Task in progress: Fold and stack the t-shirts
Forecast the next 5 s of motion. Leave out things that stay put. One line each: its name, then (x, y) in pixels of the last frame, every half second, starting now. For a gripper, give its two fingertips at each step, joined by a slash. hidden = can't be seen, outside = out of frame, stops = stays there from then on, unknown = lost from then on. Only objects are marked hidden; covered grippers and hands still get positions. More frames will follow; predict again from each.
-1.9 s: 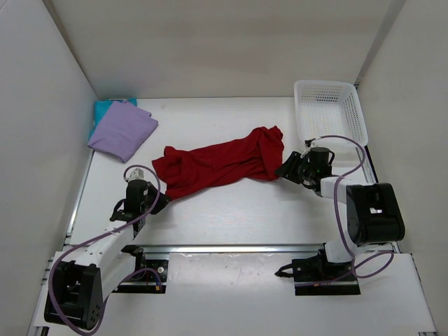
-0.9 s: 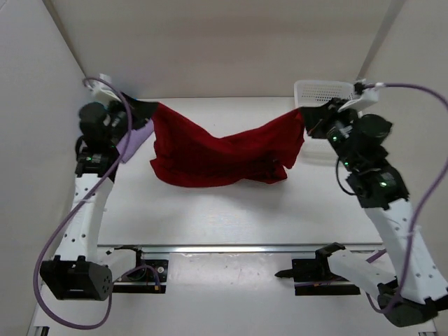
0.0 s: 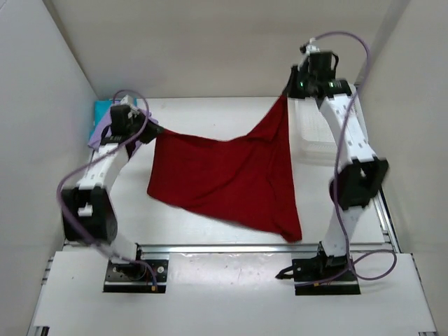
red t-shirt: (233, 177) (209, 67) (218, 110) (217, 143) (216, 156) (215, 150) (214, 145) (214, 143) (214, 143) (214, 143) (214, 146)
robot's left gripper: (162, 128)/(162, 128) (101, 27)/(101, 27) (132, 124)/(132, 124) (147, 190)/(147, 190) (145, 191)/(145, 191) (142, 175)/(142, 175) (138, 160)/(138, 160) (134, 160)/(137, 152) (140, 189)/(143, 181) (139, 185)/(143, 178) (140, 179)/(140, 179)
robot's right gripper: (283, 91)/(283, 91) (334, 2)/(334, 2) (299, 124)/(299, 124) (285, 196)/(285, 196) (288, 208)/(288, 208) (291, 156)/(291, 156) (283, 127)/(283, 127) (278, 122)/(284, 125) (286, 167)/(288, 168) (290, 170)/(295, 174) (292, 170)/(292, 170)

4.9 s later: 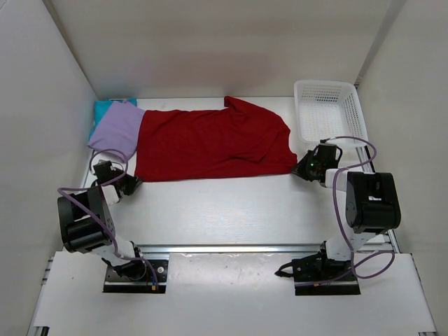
red t-shirt: (214, 143) (216, 156) (218, 169) (218, 169) (218, 169) (218, 169) (218, 170) (219, 174) (219, 178) stops
robot's left gripper: (140, 181)/(140, 181) (134, 192)/(134, 192) (138, 216)/(143, 207) (146, 183)/(152, 177) (185, 186)/(189, 184) (178, 184)/(182, 183) (177, 186)/(180, 185) (190, 194)/(193, 193) (180, 209)/(184, 208) (193, 172)/(197, 171) (190, 180)/(194, 179)
robot's right gripper: (292, 169)/(292, 169) (295, 194)/(295, 194) (293, 208)/(298, 212) (281, 189)/(281, 189) (262, 187)/(268, 190) (258, 175)/(258, 176) (236, 149)/(244, 151) (256, 179)/(256, 179) (258, 205)/(260, 205) (260, 120)/(260, 120) (253, 135)/(260, 136)

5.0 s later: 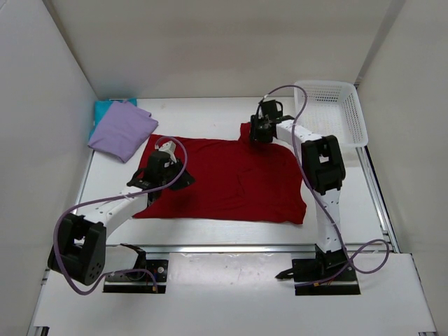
robot's left gripper: (190, 181)/(194, 179) (188, 181)/(192, 180) (187, 182)/(191, 180) (186, 181)/(190, 179) (182, 177)/(186, 175) (171, 169)/(175, 167) (170, 162)/(173, 159) (172, 162)/(175, 159) (171, 161)/(174, 159) (173, 161)/(176, 159) (175, 161)/(178, 158)
robot's right gripper: (249, 140)/(256, 140) (234, 162)/(243, 161) (249, 132)/(256, 132) (239, 152)/(242, 152) (251, 132)/(251, 132) (258, 136)/(268, 137) (245, 131)/(254, 131) (241, 137)/(241, 137) (243, 141)/(248, 140) (240, 141)/(242, 141) (228, 165)/(229, 165)

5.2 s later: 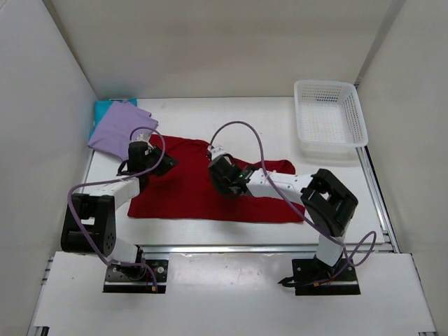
robot's left gripper: (175, 164)/(177, 161) (172, 164)/(175, 161) (173, 163)/(175, 160) (173, 163)/(175, 161) (171, 160)/(174, 157) (151, 140)/(154, 137) (150, 134)/(155, 130) (149, 136)/(156, 132) (152, 133)/(154, 133) (154, 138)/(155, 138) (144, 133)/(145, 132)
robot's right gripper: (224, 186)/(230, 182) (238, 157)/(241, 156) (217, 155)/(224, 152) (221, 158)/(223, 157) (231, 151)/(231, 151) (268, 124)/(268, 124) (269, 120)/(269, 120) (270, 121)/(270, 121) (276, 123)/(276, 123) (278, 119)/(278, 119) (278, 142)/(278, 142)

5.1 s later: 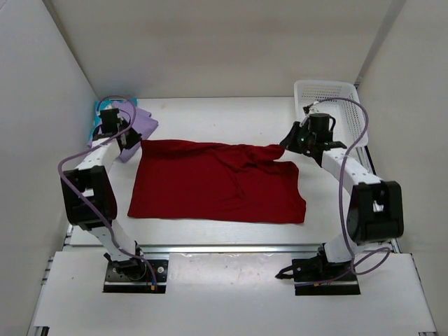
red t-shirt: (216, 183) (217, 187) (218, 192) stops
robot's left gripper: (140, 139)/(140, 138) (135, 155)/(136, 154) (132, 164)/(132, 163) (130, 170)/(132, 166) (179, 163)/(183, 161) (183, 174)/(187, 172) (184, 175)/(187, 173) (187, 175)/(190, 173) (187, 170)/(190, 168) (189, 169)/(192, 167) (175, 172)/(177, 169)
robot's right gripper: (281, 143)/(281, 143) (290, 165)/(290, 165) (291, 184)/(291, 184) (289, 203)/(294, 205) (268, 180)/(270, 181) (255, 174)/(262, 174) (251, 180)/(251, 180) (243, 201)/(243, 201) (253, 187)/(254, 187) (286, 172)/(290, 175) (286, 169)/(286, 169)

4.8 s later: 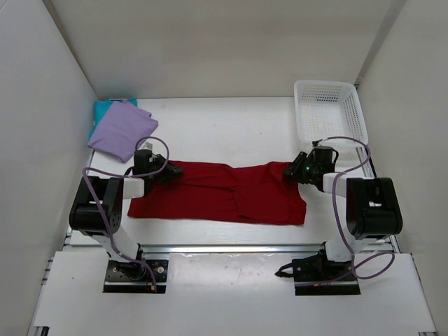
red t-shirt: (217, 192) (217, 192) (219, 188) (219, 189) (219, 190) (207, 176) (201, 154) (201, 147) (201, 147) (230, 165) (235, 168)
robot's left gripper: (181, 172)/(183, 170) (166, 176)/(167, 174) (164, 175)/(165, 172) (166, 171)/(167, 168) (154, 175)/(155, 171) (187, 170)/(191, 167) (186, 180)/(190, 177) (179, 182)/(183, 179) (177, 181)/(183, 178) (190, 193)/(196, 191) (192, 220)/(201, 219)
robot's right gripper: (284, 171)/(286, 173) (291, 164)/(291, 164) (296, 151)/(300, 153) (275, 171)/(275, 171) (281, 188)/(282, 189) (250, 171)/(250, 171) (224, 114)/(231, 115) (206, 178)/(213, 177) (193, 182)/(194, 182) (256, 188)/(259, 190) (264, 216)/(270, 218)

